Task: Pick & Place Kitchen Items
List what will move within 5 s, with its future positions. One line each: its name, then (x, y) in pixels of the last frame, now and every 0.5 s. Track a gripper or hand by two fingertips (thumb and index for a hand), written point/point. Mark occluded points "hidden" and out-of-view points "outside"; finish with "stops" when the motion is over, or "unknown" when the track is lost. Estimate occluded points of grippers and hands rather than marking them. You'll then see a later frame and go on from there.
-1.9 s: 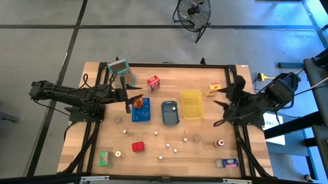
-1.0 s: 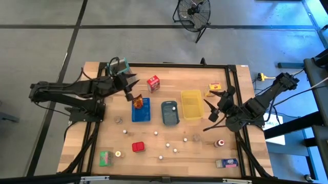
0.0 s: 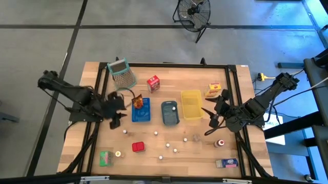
robot's left gripper: (127, 111)/(127, 116) (127, 123)/(127, 128) (126, 127)/(126, 132) (124, 126)/(125, 131) (123, 129)/(124, 134) (121, 129)/(122, 134) (122, 131)/(123, 135) (124, 130)/(125, 134) (126, 128)/(127, 133) stops
robot's right gripper: (202, 108)/(205, 99) (201, 108)/(205, 100) (201, 111)/(204, 102) (201, 111)/(204, 102) (201, 110)/(205, 101) (200, 111)/(203, 102) (200, 111)/(203, 102) (199, 112)/(202, 103) stops

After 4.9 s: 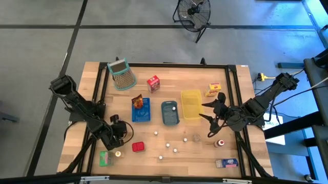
robot's left gripper: (126, 129)/(127, 132) (126, 132)/(126, 134) (129, 127)/(130, 129) (149, 126)/(149, 129) (168, 119)/(167, 122) (170, 110)/(169, 113) (167, 110)/(167, 113) (169, 112)/(169, 114) stops
robot's right gripper: (199, 114)/(202, 105) (198, 118)/(200, 108) (198, 119)/(199, 109) (194, 138)/(191, 128) (188, 144)/(185, 134) stops

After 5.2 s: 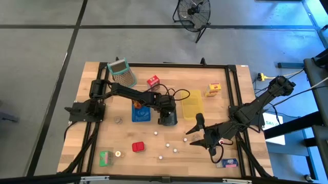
robot's left gripper: (170, 112)/(169, 115) (170, 111)/(169, 115) (170, 111)/(170, 115) (170, 108)/(169, 113) (169, 111)/(168, 117) (168, 118)/(167, 124) (168, 117)/(168, 123) (168, 118)/(168, 123) (169, 116)/(168, 121) (169, 116)/(168, 122) (172, 115)/(172, 120)
robot's right gripper: (190, 144)/(186, 135) (190, 144)/(186, 135) (190, 144)/(186, 135) (190, 144)/(186, 134) (196, 125)/(196, 115) (193, 130)/(192, 120) (193, 138)/(191, 126) (195, 143)/(193, 132) (196, 145)/(192, 133) (195, 146)/(191, 132) (195, 141)/(193, 126)

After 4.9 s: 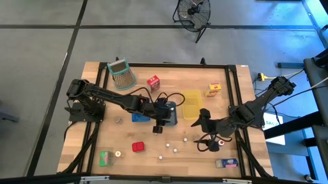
hand on the right: outside outside outside outside outside outside outside (54, 22)/(62, 27) (25, 88)/(35, 89) outside outside
robot's left gripper: (172, 116)/(171, 121) (173, 114)/(172, 119) (166, 108)/(165, 112) (165, 111)/(165, 116) (162, 120)/(161, 125) (161, 123)/(161, 128) (161, 123)/(161, 128) stops
robot's right gripper: (194, 142)/(192, 127) (197, 135)/(195, 121) (200, 110)/(204, 97) (207, 104)/(210, 91) (219, 99)/(223, 86) (219, 98)/(222, 85) (214, 96)/(217, 84) (213, 93)/(218, 81) (213, 91)/(218, 80) (212, 91)/(217, 79) (214, 93)/(219, 81)

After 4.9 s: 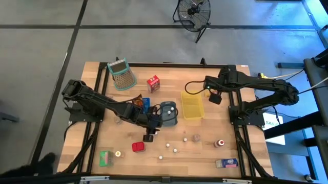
robot's right gripper: (214, 93)/(219, 81) (214, 94)/(219, 81) (220, 90)/(221, 77) (218, 94)/(218, 80) (216, 92)/(216, 79) (214, 91)/(214, 78) (214, 91)/(214, 78) (215, 94)/(215, 82) (214, 93)/(213, 81) stops

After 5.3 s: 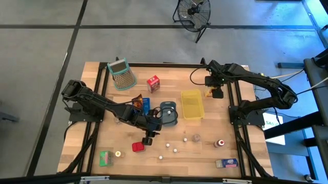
small yellow carton: (213, 90) (212, 89) (212, 87) (213, 84) (205, 87) (197, 90) (194, 92) (191, 93) (189, 94) stops
robot's left gripper: (160, 129)/(160, 134) (160, 129)/(160, 134) (160, 129)/(160, 133) (160, 129)/(160, 133) (160, 129)/(160, 133) (159, 129)/(159, 133) (159, 129)/(158, 134) (157, 134)/(156, 139) stops
robot's right gripper: (212, 91)/(212, 83) (212, 90)/(212, 84) (214, 89)/(215, 84) (215, 85)/(215, 80) (206, 87)/(206, 82) (198, 91)/(197, 86) (193, 94)/(191, 89) (191, 95)/(190, 90) stops

